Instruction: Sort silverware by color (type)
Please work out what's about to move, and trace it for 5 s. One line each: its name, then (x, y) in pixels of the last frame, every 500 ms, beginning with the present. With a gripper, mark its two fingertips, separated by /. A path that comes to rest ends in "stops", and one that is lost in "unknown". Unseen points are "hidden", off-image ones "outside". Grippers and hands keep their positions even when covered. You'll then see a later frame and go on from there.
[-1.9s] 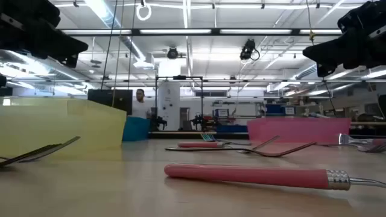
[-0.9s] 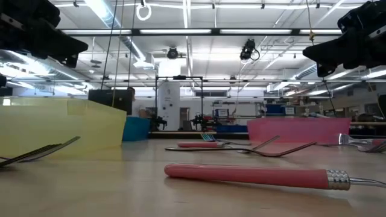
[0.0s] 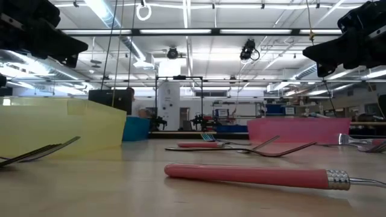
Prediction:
robot's left gripper: (86, 47)/(85, 46) (86, 47)/(85, 46) (86, 47)/(85, 46) (86, 47)/(85, 46) (86, 45)/(85, 44) (88, 33)/(87, 32) (88, 31)/(87, 30) (89, 25)/(88, 24) (88, 33)/(87, 32) stops
robot's right gripper: (307, 51)/(304, 54) (307, 51)/(304, 54) (307, 51)/(304, 54) (307, 51)/(304, 54) (302, 46)/(300, 48) (306, 18)/(303, 21) (308, 13)/(305, 17) (303, 19)/(301, 22) (306, 14)/(304, 18) stops

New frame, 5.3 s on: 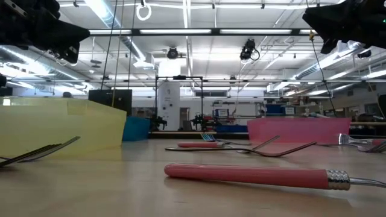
robot's left gripper: (88, 34)/(87, 33) (88, 34)/(87, 33) (88, 38)/(87, 37) (88, 38)/(87, 37) (88, 36)/(87, 36) (88, 20)/(87, 19) (103, 19)/(102, 19) (106, 29)/(106, 28) (114, 20)/(113, 19) (115, 14)/(114, 13) (115, 14)/(114, 13)
robot's right gripper: (306, 12)/(303, 17) (304, 18)/(299, 27) (304, 17)/(299, 26) (300, 28)/(296, 36) (298, 31)/(296, 38) (300, 17)/(301, 23) (302, 28)/(303, 35) (321, 61)/(326, 68) (329, 80)/(335, 86) (350, 100)/(357, 101) (360, 125)/(366, 125)

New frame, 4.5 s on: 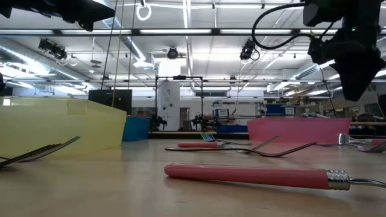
pink-handled fork: (372, 142) (372, 142) (372, 142) (371, 142) (365, 140) (338, 123) (298, 91) (293, 99) (299, 122) hidden hidden
robot's left gripper: (115, 14)/(114, 13) (115, 14)/(114, 13) (115, 13)/(115, 12) (115, 13)/(115, 12) (115, 14)/(115, 13) (115, 14)/(114, 13) (115, 16)/(114, 15) (114, 17)/(114, 16) (114, 17)/(114, 17) (114, 20)/(113, 19) (114, 24)/(113, 24)
robot's right gripper: (350, 100)/(357, 101) (360, 125)/(366, 125) (363, 138)/(371, 136) (364, 147)/(371, 145) (360, 147)/(361, 147) (326, 123)/(326, 123) (275, 79)/(275, 79) (278, 98)/(278, 98) (288, 121)/(288, 120) (293, 132)/(294, 132) (294, 130)/(294, 129)

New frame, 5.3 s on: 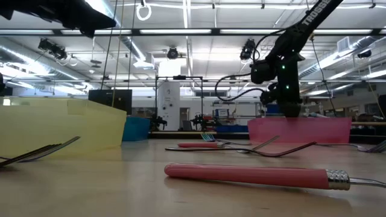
robot's left gripper: (116, 24)/(115, 23) (119, 8)/(119, 7) (120, 5)/(120, 4) (120, 5)/(119, 4) (120, 5)/(119, 4) (120, 5)/(119, 4) (120, 2)/(120, 1) (121, 0)/outside (135, 11)/(134, 10) (148, 22)/(147, 19) (173, 38)/(173, 32)
robot's right gripper: (291, 128)/(291, 127) (282, 99)/(282, 98) (277, 76)/(278, 76) (270, 65)/(271, 66) (267, 62)/(267, 63) stops

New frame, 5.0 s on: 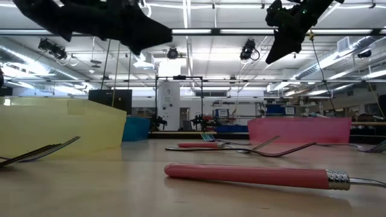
silver fork: (241, 149) (241, 149) (241, 149) (241, 149) (241, 149) (241, 149) (241, 149) (241, 149) (240, 149) (237, 149) (233, 138)
robot's left gripper: (173, 38)/(173, 32) (201, 58)/(200, 51) (210, 82)/(208, 76) (211, 104)/(207, 100) (217, 100)/(213, 95) (225, 108)/(221, 104) (226, 131)/(222, 129) (221, 144)/(216, 143) (221, 152)/(218, 153) (218, 155)/(217, 155) (217, 154)/(217, 154)

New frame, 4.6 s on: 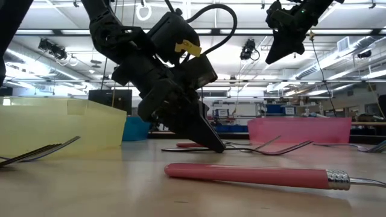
silver fork: (237, 149) (233, 135) (228, 121) (219, 102) (194, 58) (163, 37) (125, 48) (88, 67) (65, 84) (51, 89) hidden
robot's left gripper: (218, 155)/(217, 155) (216, 151)/(216, 151) (219, 143)/(219, 143) (209, 99)/(209, 99) (189, 49)/(188, 49) (152, 30)/(152, 30) (116, 50)/(116, 49) (87, 60)/(87, 60) (63, 92)/(62, 92) (56, 91)/(56, 91) (49, 95)/(49, 95)
robot's right gripper: (266, 62)/(268, 63) (267, 62)/(268, 63) (268, 63)/(269, 64) (269, 64)/(270, 65) (270, 64)/(271, 65) (270, 64)/(271, 65) (271, 65)/(272, 66) stops

